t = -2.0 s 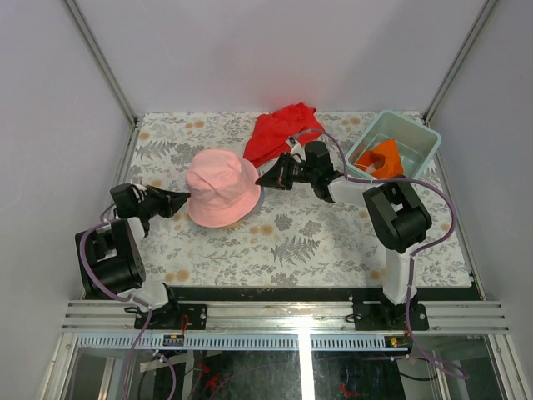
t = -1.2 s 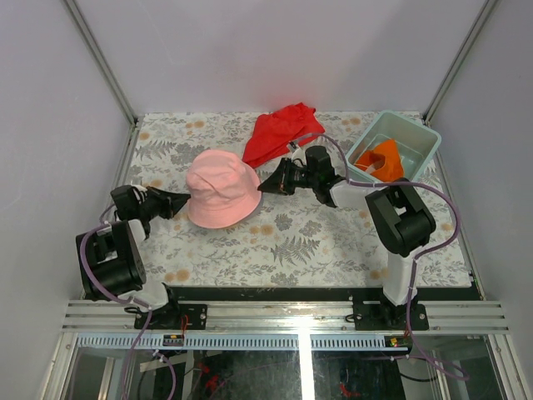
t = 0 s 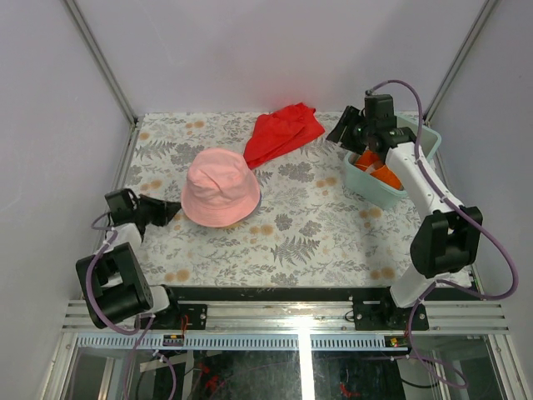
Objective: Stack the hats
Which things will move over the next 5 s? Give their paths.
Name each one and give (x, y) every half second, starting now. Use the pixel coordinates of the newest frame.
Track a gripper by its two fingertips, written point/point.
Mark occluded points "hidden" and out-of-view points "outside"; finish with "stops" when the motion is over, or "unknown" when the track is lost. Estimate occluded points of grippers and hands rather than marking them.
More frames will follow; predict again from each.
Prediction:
pink bucket hat: (220, 188) (220, 188) (231, 188) (246, 190) stops
orange bucket hat: (381, 168) (381, 168) (381, 168) (381, 168) (381, 168) (381, 169) (376, 146) (359, 108) (317, 118) (279, 127) (276, 123)
blue hat: (222, 193) (222, 193) (232, 192) (248, 194) stops
robot's left gripper: (182, 202)/(182, 202) (195, 204)/(195, 204) (210, 202)/(210, 202) (230, 200)/(230, 200) (203, 194)/(203, 189) (187, 172)/(187, 166) (190, 82)/(193, 75) (291, 95)/(298, 92) (226, 99)/(233, 92) (194, 153)/(200, 144) (197, 170)/(202, 161)
robot's right gripper: (327, 138)/(341, 145) (332, 132)/(345, 139) (336, 136)/(350, 143) (357, 139)/(374, 148) (372, 146)/(394, 153) (383, 170)/(387, 171) (398, 115)/(398, 115) (378, 89)/(378, 89) (314, 94)/(314, 94) (287, 103)/(287, 103) (287, 91)/(287, 91)

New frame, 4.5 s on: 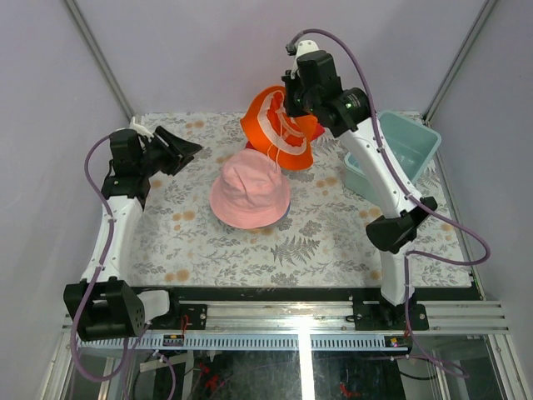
orange bucket hat: (279, 127) (276, 123) (263, 132) (257, 143) (255, 157) (252, 170) (248, 174) (247, 177) (246, 181) stops
robot's left gripper: (194, 155)/(200, 146) (197, 170)/(203, 162) (204, 182)/(208, 173) (221, 185)/(225, 177) (223, 188)/(227, 180) (224, 187)/(228, 180) (180, 184)/(181, 175) (193, 180)/(192, 171) (195, 174)/(194, 164) (198, 170)/(197, 160) (201, 168)/(200, 157)
robot's right gripper: (286, 103)/(286, 103) (287, 90)/(287, 90) (271, 106)/(271, 106) (247, 137)/(247, 137) (239, 167)/(239, 167) (231, 200)/(231, 200) (224, 209)/(229, 202) (212, 217)/(222, 202) (217, 215)/(229, 198) (218, 208)/(232, 191) (212, 207)/(228, 187)

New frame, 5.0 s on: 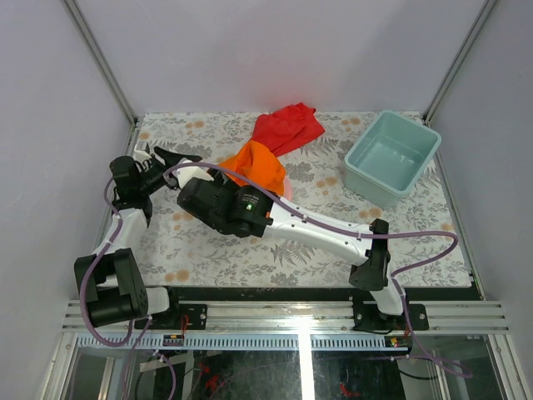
orange bucket hat: (246, 182) (246, 182) (246, 182) (246, 182) (247, 183) (247, 183) (248, 184) (250, 184) (252, 186) (255, 191) (257, 192)
robot's left gripper: (201, 167)/(200, 157) (208, 171)/(207, 160) (213, 173)/(213, 161) (216, 173)/(215, 163) (219, 171)/(219, 171) (222, 175)/(222, 175) (224, 175)/(224, 175) (227, 175)/(227, 175) (228, 175)/(228, 175) (230, 178)/(230, 178) (232, 186)/(232, 186)
robot's right gripper: (212, 207)/(228, 188) (214, 197)/(235, 178) (287, 155)/(313, 149) (290, 164)/(316, 159) (300, 173)/(325, 170) (302, 178)/(317, 184) (285, 174)/(291, 185) (283, 172)/(286, 184) (282, 179)/(282, 179) (288, 186)/(288, 186) (289, 185)/(289, 185)

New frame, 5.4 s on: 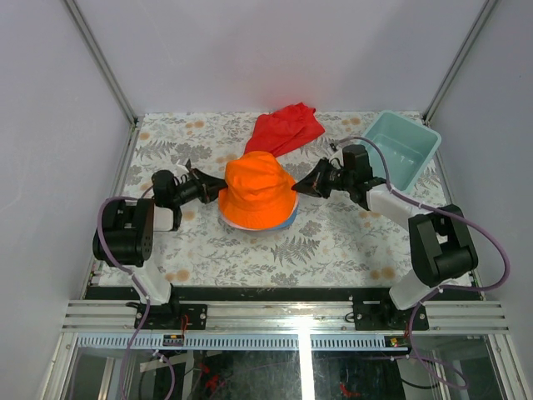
robot's left gripper: (231, 181)/(231, 180) (230, 177)/(230, 175) (222, 192)/(222, 187) (226, 203)/(225, 195) (228, 202)/(228, 202) (231, 209)/(231, 209) (222, 194)/(223, 191) (213, 195)/(214, 190) (226, 214)/(226, 210) (237, 223)/(238, 219) (243, 208)/(244, 203)
robot's right gripper: (294, 188)/(294, 188) (296, 193)/(296, 193) (294, 197)/(294, 197) (294, 197)/(294, 197) (295, 198)/(295, 198) (291, 205)/(292, 206) (293, 203)/(300, 206) (298, 195)/(306, 198) (292, 177)/(300, 181) (283, 170)/(290, 174) (286, 188)/(293, 191)

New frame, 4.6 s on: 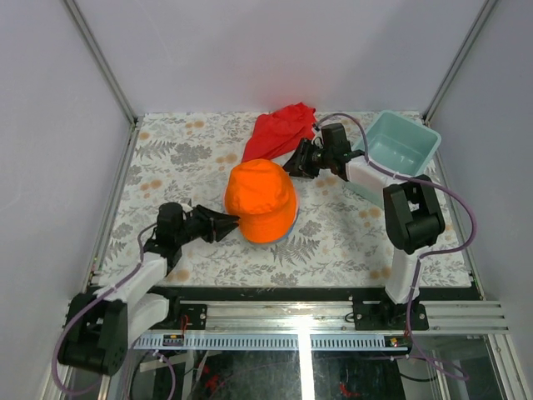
robot's left gripper: (239, 223)/(239, 218) (241, 205)/(242, 200) (201, 192)/(202, 186) (208, 205)/(208, 199) (212, 202)/(212, 196) (213, 206)/(213, 199) (216, 205)/(216, 198) (219, 199)/(219, 199) stops
robot's right gripper: (282, 170)/(289, 174) (288, 192)/(296, 195) (280, 211)/(288, 214) (294, 215)/(304, 217) (301, 212)/(311, 215) (303, 210)/(313, 213) (304, 210)/(314, 213) (304, 210)/(314, 213) (314, 203)/(323, 209) (302, 185)/(307, 191) (301, 191)/(301, 191)

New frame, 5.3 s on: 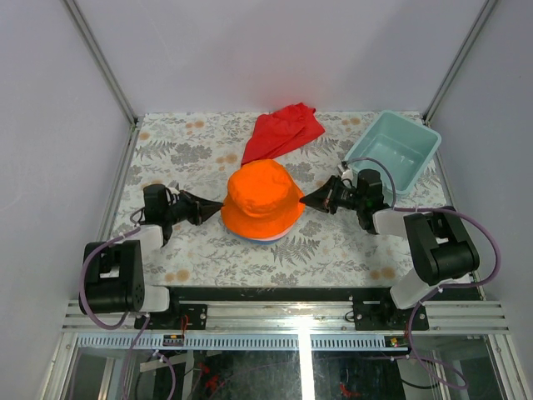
teal plastic bin: (392, 157) (392, 157) (392, 157) (392, 157) (395, 152) (403, 140) stops
robot's left gripper: (222, 203)/(222, 203) (221, 208)/(221, 208) (217, 203)/(217, 203) (207, 180)/(208, 176) (224, 176)/(224, 175) (232, 189)/(232, 188) (233, 200)/(234, 199) (189, 165)/(206, 148) (166, 205)/(192, 196) (166, 223)/(192, 217) (158, 230)/(184, 222)
robot's right gripper: (301, 200)/(301, 200) (303, 205)/(303, 205) (302, 218)/(309, 220) (335, 217)/(337, 217) (368, 198)/(368, 198) (374, 168)/(374, 168) (374, 164)/(374, 164) (334, 190)/(362, 194) (341, 190)/(370, 194) (350, 202)/(379, 204) (362, 214)/(392, 212)

